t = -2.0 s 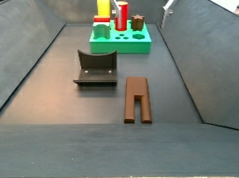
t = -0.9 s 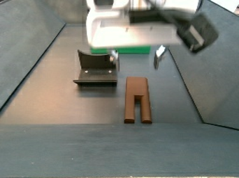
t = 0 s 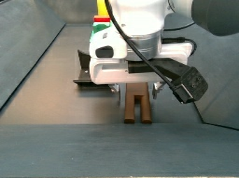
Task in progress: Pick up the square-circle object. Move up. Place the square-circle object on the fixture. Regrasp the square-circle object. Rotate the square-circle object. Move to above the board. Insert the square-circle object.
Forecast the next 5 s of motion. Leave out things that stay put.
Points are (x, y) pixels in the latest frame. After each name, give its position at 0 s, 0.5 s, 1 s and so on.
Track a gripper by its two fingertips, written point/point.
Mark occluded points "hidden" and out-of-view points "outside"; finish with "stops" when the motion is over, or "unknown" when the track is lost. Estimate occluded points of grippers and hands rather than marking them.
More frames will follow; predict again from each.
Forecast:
brown two-legged square-circle object: (137, 98) (137, 98) (134, 97) (133, 96) (135, 82) (138, 63) (142, 41) (120, 42) (105, 25) (96, 18) (96, 19)
gripper: (121, 98)/(151, 97) (129, 100)/(142, 100) (126, 99)/(140, 98) (125, 97)/(139, 97) (127, 84)/(142, 84) (128, 66)/(144, 65) (130, 42)/(148, 42) (115, 49)/(130, 51) (98, 23)/(112, 25) (87, 18)/(102, 19) (89, 16)/(103, 17)

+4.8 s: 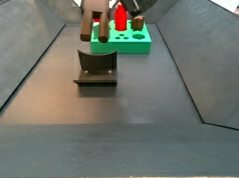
brown two-legged square-circle object: (96, 17) (96, 23) (96, 43) (96, 56) stops
gripper: (88, 17)/(103, 17) (89, 20)/(103, 20) (91, 45)/(103, 44) (90, 58)/(102, 58) (85, 58)/(107, 58) (80, 45)/(108, 45) (78, 26)/(108, 26) (94, 27)/(124, 27) (112, 27)/(143, 28) (123, 34)/(147, 38) (125, 35)/(145, 41)

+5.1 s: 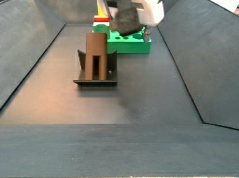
brown two-legged square-circle object: (96, 55) (96, 55) (96, 55) (96, 55) (96, 55) (96, 55) (96, 55) (98, 53) (110, 41) (121, 28) (131, 23)
gripper: (125, 35)/(145, 41) (128, 36)/(141, 42) (130, 38)/(136, 41) (129, 38)/(132, 39) (121, 39)/(121, 40) (112, 39)/(111, 40) (105, 39)/(103, 40) (100, 39)/(96, 40) (103, 34)/(102, 34) (121, 16)/(122, 14) (145, 1)/outside

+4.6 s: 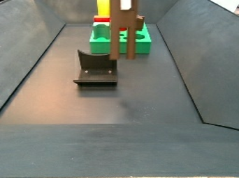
brown two-legged square-circle object: (124, 26) (133, 22) (143, 19) (151, 16) (153, 17) (154, 17) (155, 17) (155, 22) (151, 43) (150, 47) (149, 51)
gripper: (126, 12)/(126, 9) (151, 0)/outside outside outside outside outside outside (147, 6)/(163, 6) (144, 33)/(157, 33) (142, 42)/(155, 42) (142, 42)/(155, 42)

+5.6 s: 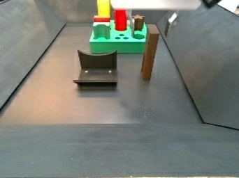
brown two-legged square-circle object: (150, 52) (150, 52) (150, 52) (150, 52) (150, 52) (150, 52) (150, 52) (150, 50) (150, 45) (153, 24) (155, 4)
gripper: (134, 35)/(164, 35) (137, 14)/(169, 15) (138, 13)/(171, 18) (140, 12)/(169, 20) (144, 11)/(166, 21) (148, 11)/(161, 22) (151, 13)/(158, 25) (148, 32)/(154, 45) (149, 34)/(151, 39) (151, 11)/(154, 16) outside

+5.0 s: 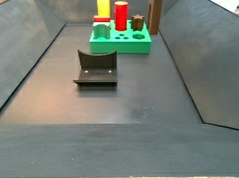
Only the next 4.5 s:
brown two-legged square-circle object: (155, 4) (158, 1) (147, 0) hidden hidden hidden hidden hidden (144, 2) (141, 3)

